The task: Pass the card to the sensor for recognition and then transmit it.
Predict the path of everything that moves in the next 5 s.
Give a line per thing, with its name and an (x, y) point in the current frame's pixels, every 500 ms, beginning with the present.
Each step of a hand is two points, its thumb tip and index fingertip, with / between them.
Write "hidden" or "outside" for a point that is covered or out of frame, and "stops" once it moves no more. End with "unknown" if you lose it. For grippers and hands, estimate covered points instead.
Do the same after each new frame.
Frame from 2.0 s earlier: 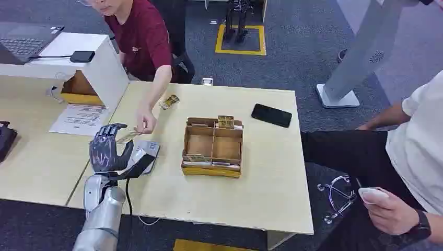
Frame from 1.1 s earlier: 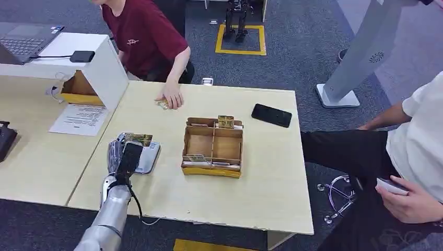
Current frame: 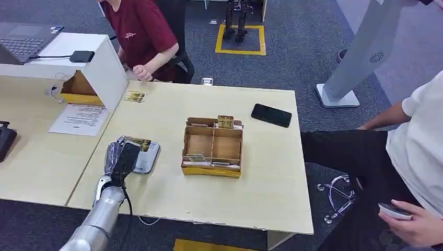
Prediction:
gold patterned card: (138, 144) (139, 150) (141, 152) (140, 153) (139, 154) (143, 154) (124, 132) (112, 120) (121, 117) (119, 114) (118, 111)
grey card reader: (145, 157) (145, 157) (145, 157) (145, 157) (145, 157) (149, 156) (155, 154) stops
white computer mouse: (395, 211) (395, 206) (386, 203) (375, 207) (377, 209) (406, 206) (415, 199) (386, 178) (378, 173) (377, 176) (377, 179)
robot hand: (129, 145)/(125, 137) (130, 150)/(127, 143) (133, 152)/(129, 145) (132, 153)/(129, 146) (134, 154)/(131, 147) (138, 156)/(134, 149) (120, 136)/(113, 133) (109, 123)/(97, 118) (118, 118)/(114, 112) (116, 115)/(114, 108) (120, 118)/(105, 92)
right hand of person in red: (135, 70)/(138, 76) (126, 55)/(124, 58) (132, 45)/(127, 46) (137, 51)/(134, 55) (135, 55)/(132, 59) (137, 49)/(134, 53) (138, 48)/(138, 52) (134, 66)/(132, 72) (132, 88)/(130, 95) (130, 107)/(132, 116) (134, 109)/(131, 113)
left hand of person in red: outside (127, 43)/(122, 45) (144, 47)/(148, 55) (150, 54)/(152, 62) (148, 58)/(151, 65) (149, 53)/(153, 60) (137, 63)/(140, 69) (130, 66)/(130, 73) (128, 65)/(129, 73) (125, 64)/(125, 71) (124, 61)/(124, 68)
hand of person in white: (392, 201)/(379, 214) (393, 195)/(378, 207) (384, 193)/(370, 205) (372, 198)/(360, 210) (375, 201)/(361, 212) (411, 202)/(388, 206) (421, 192)/(398, 196) (390, 177)/(375, 176) (382, 173)/(369, 171) (381, 178)/(366, 175) (382, 180)/(366, 178)

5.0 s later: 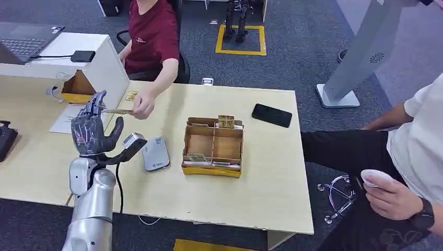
gold patterned card: (118, 111) (136, 97) stops
robot hand: (120, 118)/(105, 92) (136, 125)/(102, 96) (164, 157)/(147, 122) (185, 186)/(187, 148) (191, 194)/(205, 159) (189, 183)/(200, 151) (187, 181)/(198, 148) (186, 179)/(197, 144) (192, 176)/(201, 141) (199, 173)/(208, 137) (202, 171)/(210, 134)
right hand of person in red: (134, 109)/(131, 113) (141, 95)/(143, 101) (136, 93)/(136, 99) (133, 91)/(132, 98) (135, 89)/(132, 96) stops
left hand of person in red: (124, 61)/(124, 68) (124, 61)/(124, 68) (129, 65)/(129, 73) (131, 67)/(130, 74) (129, 66)/(127, 73) (128, 64)/(126, 70) (126, 61)/(125, 68) (126, 62)/(125, 69) (127, 63)/(126, 70) (126, 61)/(125, 68) (124, 60)/(123, 67)
hand of person in white: (382, 180)/(366, 178) (424, 149)/(414, 146) (425, 146)/(413, 143) (422, 143)/(409, 140) (415, 143)/(401, 140) (412, 145)/(398, 142) (412, 145)/(396, 142) (412, 143)/(398, 139) (410, 138)/(395, 134) (402, 136)/(388, 132) (392, 140)/(377, 137)

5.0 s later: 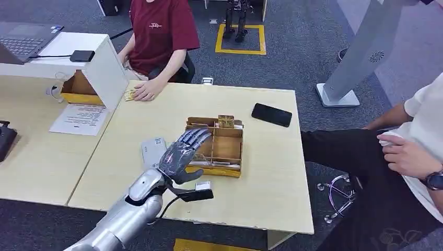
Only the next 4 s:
gold patterned card: (196, 159) (196, 159) (196, 159) (196, 161) (190, 151) (164, 102) (129, 42) (123, 54) (116, 55)
white computer mouse: hidden hidden hidden hidden hidden (428, 117) (392, 135) (390, 145) (415, 206)
robot hand: (202, 171)/(210, 134) (199, 170)/(207, 134) (199, 166)/(205, 141) (197, 162)/(201, 150) (189, 145)/(194, 139) (161, 92)/(166, 86) (124, 37)/(127, 30) (117, 49)/(120, 42) (115, 57)/(112, 35)
right hand of person in red: (135, 87)/(133, 96) (135, 89)/(134, 96) (136, 86)/(132, 96) (136, 88)/(133, 96) (136, 89)/(133, 96) (137, 81)/(138, 89) (145, 60)/(147, 79) (128, 76)/(125, 83) (127, 86)/(127, 90)
left hand of person in red: (124, 60)/(123, 67) (125, 60)/(123, 67) (123, 55)/(121, 62) (124, 53)/(122, 60) (125, 52)/(121, 59) (125, 51)/(120, 58) outside (127, 43)/(123, 49) (129, 42)/(117, 53)
hand of person in white: (392, 140)/(377, 137) (393, 142)/(378, 139) (396, 142)/(381, 140) (415, 135)/(401, 132) outside (432, 114)/(418, 118) (399, 134)/(380, 137) (397, 144)/(377, 147) (426, 201)/(404, 207)

